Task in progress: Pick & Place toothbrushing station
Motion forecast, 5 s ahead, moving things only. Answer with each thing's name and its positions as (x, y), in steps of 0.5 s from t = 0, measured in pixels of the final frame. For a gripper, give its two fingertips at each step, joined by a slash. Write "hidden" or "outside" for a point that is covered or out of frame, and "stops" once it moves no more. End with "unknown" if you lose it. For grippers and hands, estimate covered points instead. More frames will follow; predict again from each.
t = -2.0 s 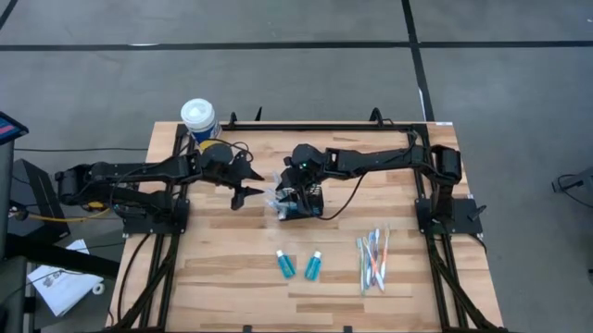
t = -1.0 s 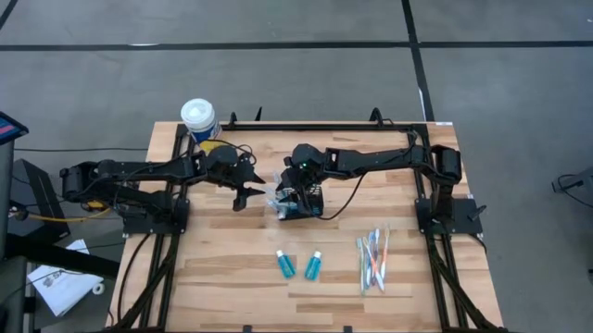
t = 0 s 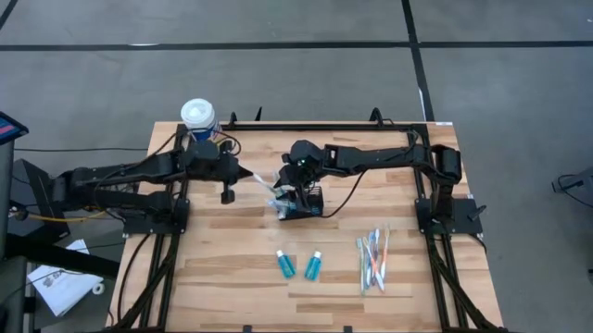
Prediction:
robot's left gripper: (253, 174)/(253, 174) (247, 165)/(247, 165) (250, 163)/(250, 163) (251, 163)/(251, 163) (263, 158)/(263, 158) (261, 162)/(261, 162) (263, 159)/(263, 159) (263, 148)/(263, 148) (261, 152)/(261, 152) (262, 152)/(261, 155) (261, 144)/(260, 157)

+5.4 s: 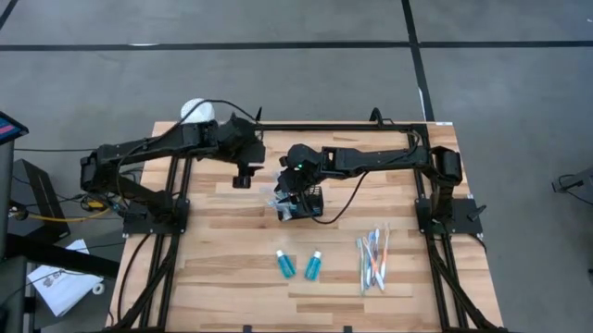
robot's left gripper: (264, 154)/(263, 167) (273, 168)/(273, 180) (270, 166)/(271, 178) stops

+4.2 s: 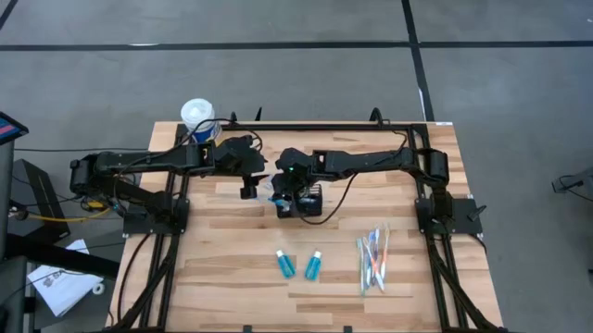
wrapped blue toothbrush: (284, 188) (284, 188) (283, 188) (283, 188) (283, 189) (283, 187) (272, 183) stops
robot's left gripper: (267, 162)/(268, 174) (267, 163)/(268, 175) (267, 163)/(268, 175) (267, 162)/(268, 174) (269, 162)/(270, 174) (277, 172)/(278, 183) (255, 137)/(260, 149) (238, 144)/(243, 155) (246, 151)/(250, 162) (252, 196)/(253, 207) (261, 211)/(260, 223)
robot's right gripper: (273, 198)/(273, 197) (273, 198)/(273, 197) (275, 200)/(274, 195) (273, 191)/(270, 181) (317, 193)/(318, 183) (325, 209)/(327, 199) (314, 207)/(316, 196) (308, 198)/(310, 186) (309, 199)/(312, 188) (319, 237)/(320, 225) (314, 252)/(314, 239)

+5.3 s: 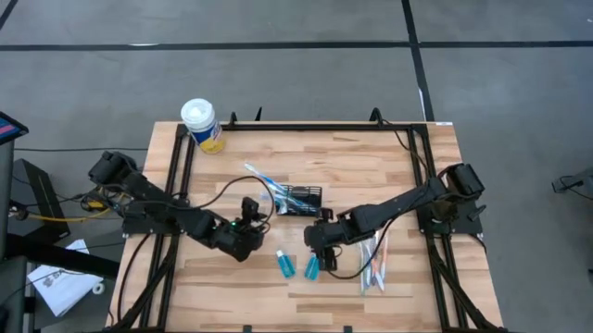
robot's left gripper: (267, 216)/(264, 226) (268, 222)/(265, 233) (267, 226)/(265, 235) (258, 181)/(261, 193) (256, 175)/(258, 187) (250, 179)/(250, 190) (253, 173)/(254, 183) (257, 175)/(260, 186) (266, 174)/(269, 186) (263, 180)/(263, 192) (263, 187)/(263, 192)
robot's right gripper: (312, 253)/(312, 240) (319, 265)/(315, 251) (314, 264)/(310, 251) (296, 240)/(293, 226) (298, 237)/(295, 223) (297, 234)/(295, 219) (298, 209)/(297, 195) (284, 173)/(290, 161) (279, 158)/(287, 147) stops

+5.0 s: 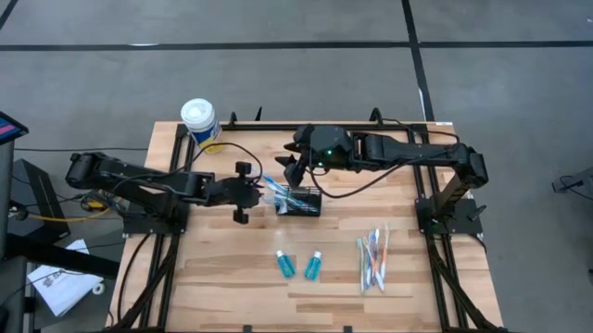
wrapped blue toothbrush: (271, 181) (271, 181) (271, 182) (271, 182) (273, 181) (276, 184) (276, 184) (276, 183) (280, 186) stops
robot's left gripper: (263, 187)/(263, 192) (265, 178)/(264, 188) (267, 181)/(266, 188) (267, 183)/(267, 186) (266, 180)/(266, 180) (268, 171)/(268, 171) (260, 165)/(260, 165) (257, 161)/(257, 161) (272, 158)/(272, 158) (284, 160)/(284, 168) (281, 145)/(284, 157)

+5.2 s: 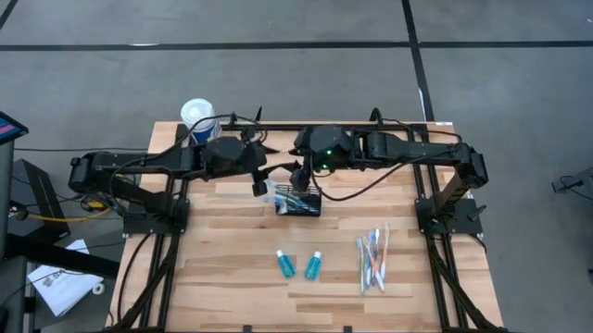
robot's left gripper: (280, 152)/(282, 164) (280, 159)/(283, 170) (281, 165)/(283, 176) (263, 151)/(267, 161) (253, 162)/(258, 168) (250, 164)/(256, 169) (246, 167)/(248, 176) (249, 165)/(250, 174) (251, 166)/(251, 175) (245, 170)/(245, 179) (248, 164)/(248, 169)
robot's right gripper: (282, 166)/(289, 154) (307, 193)/(313, 181) (337, 207)/(346, 198) (342, 205)/(353, 198) (341, 201)/(352, 194) (335, 200)/(345, 193) (331, 199)/(341, 192) (324, 197)/(333, 190) (321, 196)/(330, 189) (316, 196)/(324, 188) (313, 196)/(321, 189)

